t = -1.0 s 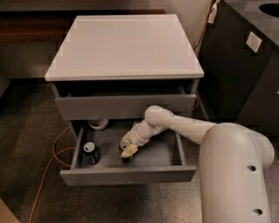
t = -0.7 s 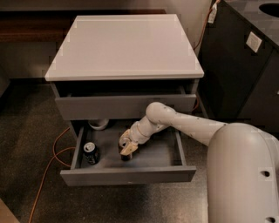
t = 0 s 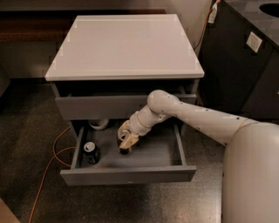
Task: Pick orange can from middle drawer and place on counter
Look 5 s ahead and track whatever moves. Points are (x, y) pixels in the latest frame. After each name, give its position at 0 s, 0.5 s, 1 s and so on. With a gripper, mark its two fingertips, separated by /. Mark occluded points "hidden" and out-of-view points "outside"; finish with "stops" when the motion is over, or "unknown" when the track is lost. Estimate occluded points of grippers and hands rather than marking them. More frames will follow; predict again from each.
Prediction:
orange can: (125, 142) (125, 135) (125, 129) (126, 121) (129, 111) (133, 99) (138, 87) (143, 75) (146, 61) (145, 52) (144, 49)
robot gripper: (121, 147)/(119, 135) (120, 140)/(118, 128) (119, 134)/(118, 121) (120, 126)/(119, 113) (124, 115)/(123, 100) (128, 101)/(127, 87) (134, 88)/(132, 74) (139, 75)/(137, 62) (142, 61)/(141, 47) (141, 52)/(140, 38) (140, 49)/(139, 35)

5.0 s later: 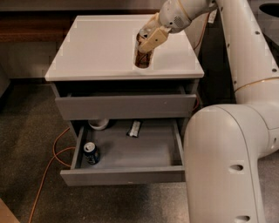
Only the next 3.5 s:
orange can: (144, 49) (144, 44) (141, 43) (138, 45) (134, 50) (133, 51) stops
robot gripper: (140, 49)/(139, 35) (139, 44)/(139, 31) (135, 42)/(137, 30) (130, 43)/(134, 32) (126, 47)/(130, 37) (124, 48)/(129, 38) (122, 50)/(128, 36) (119, 51)/(128, 34)

